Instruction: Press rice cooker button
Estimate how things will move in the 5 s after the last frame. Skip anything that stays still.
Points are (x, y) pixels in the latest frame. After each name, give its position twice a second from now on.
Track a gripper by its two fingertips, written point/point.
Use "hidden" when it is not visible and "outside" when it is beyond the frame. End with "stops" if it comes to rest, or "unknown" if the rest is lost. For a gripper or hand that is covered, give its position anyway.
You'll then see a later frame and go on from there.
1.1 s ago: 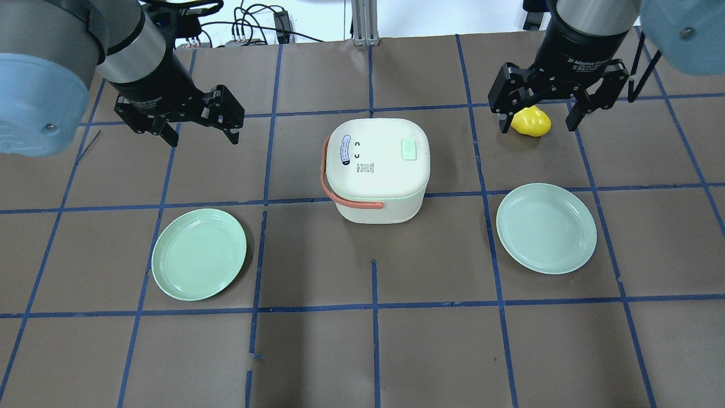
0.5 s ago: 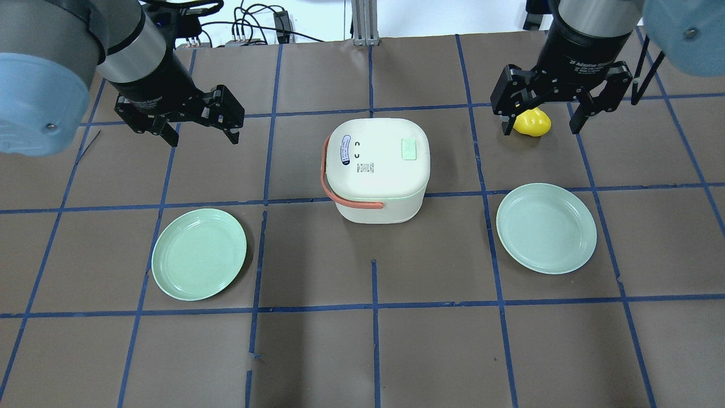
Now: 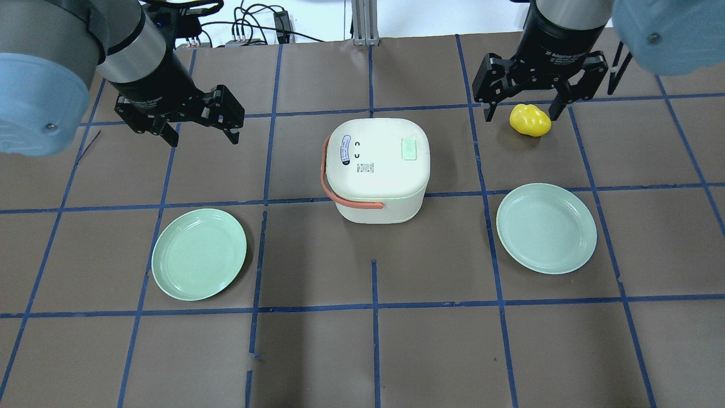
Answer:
robot's right gripper: (487, 118)/(547, 117) (448, 122)/(476, 119) (432, 120)/(434, 120) (429, 121)/(429, 121) (429, 125)/(429, 125) (416, 127)/(416, 127) (413, 135)/(413, 135) (413, 144)/(413, 144) stops

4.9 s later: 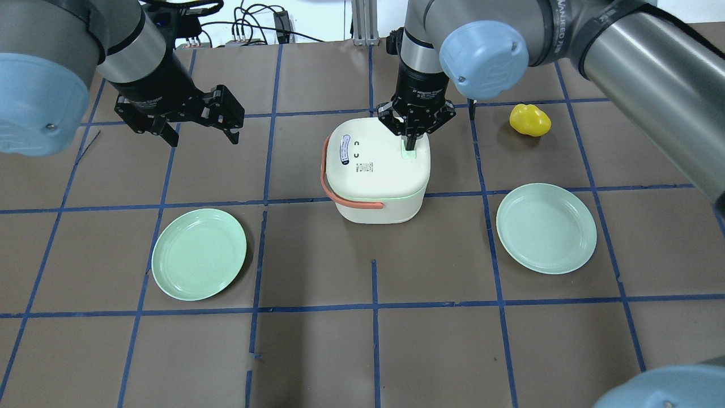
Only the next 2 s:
white rice cooker lid: (378, 156) (349, 132) (335, 128) (326, 127) (326, 127)
robot's right gripper: (409, 147)/(409, 147) (423, 111)/(438, 110) (445, 56)/(504, 53) (484, 77)/(545, 72) (511, 118)/(573, 115)

